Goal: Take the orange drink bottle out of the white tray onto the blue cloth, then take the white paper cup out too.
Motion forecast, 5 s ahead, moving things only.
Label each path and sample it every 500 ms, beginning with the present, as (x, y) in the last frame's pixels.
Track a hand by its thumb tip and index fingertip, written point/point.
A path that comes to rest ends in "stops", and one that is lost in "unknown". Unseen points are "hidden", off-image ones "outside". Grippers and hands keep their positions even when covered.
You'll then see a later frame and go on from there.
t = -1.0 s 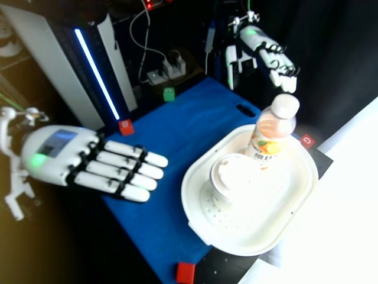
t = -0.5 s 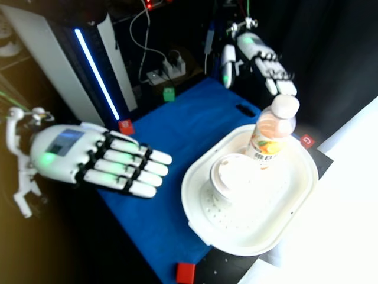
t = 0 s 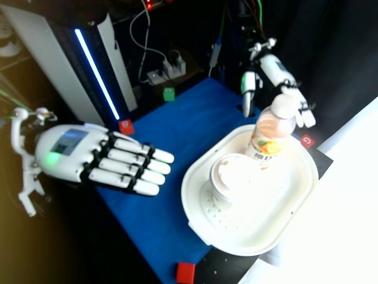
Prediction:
orange drink bottle: (272, 133) (272, 133) (272, 133) (274, 132) (270, 129) (246, 117) (226, 86) (218, 95) (210, 105) (207, 108) (207, 108)
white perforated tray: (249, 190) (249, 190) (249, 190) (249, 190) (249, 190) (248, 189) (249, 189) (251, 193) (254, 196) stops
left robot hand: (140, 145)/(173, 159) (138, 148)/(176, 156) (137, 149)/(176, 156) (137, 149)/(177, 156) (137, 151)/(176, 158) (136, 152)/(175, 159) (135, 153)/(174, 160) (136, 153)/(174, 161) (136, 154)/(174, 162) (140, 149)/(178, 160) (177, 144)/(218, 145)
right robot hand: (246, 116)/(301, 125) (244, 127)/(312, 143) (240, 131)/(316, 149) (245, 136)/(316, 147) (242, 136)/(302, 138) (220, 123)/(276, 133) (204, 92)/(247, 107) (198, 92)/(241, 111) (191, 92)/(235, 116) (210, 88)/(248, 105) (231, 87)/(265, 96)

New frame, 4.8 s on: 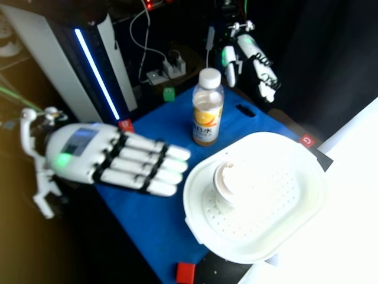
white paper cup: (235, 185) (235, 185) (235, 185) hidden hidden hidden (192, 138) (176, 141) (157, 145) (145, 147) (145, 147)
white perforated tray: (255, 197) (255, 197) (255, 197) (255, 197) (248, 197) (243, 199) stops
left robot hand: (150, 146)/(190, 154) (217, 142)/(262, 130) (239, 166)/(285, 162) (239, 172)/(291, 170) (224, 173)/(275, 177) (207, 172)/(258, 178) (183, 136)/(233, 130) (165, 130)/(212, 121) (150, 134)/(192, 125) (140, 132)/(180, 118) (133, 121)/(176, 98)
right robot hand: (232, 86)/(264, 96) (231, 87)/(266, 95) (232, 86)/(269, 93) (232, 86)/(269, 93) (232, 86)/(270, 92) (233, 85)/(272, 92) (234, 85)/(271, 91) (235, 85)/(273, 91) (237, 85)/(276, 90) stops

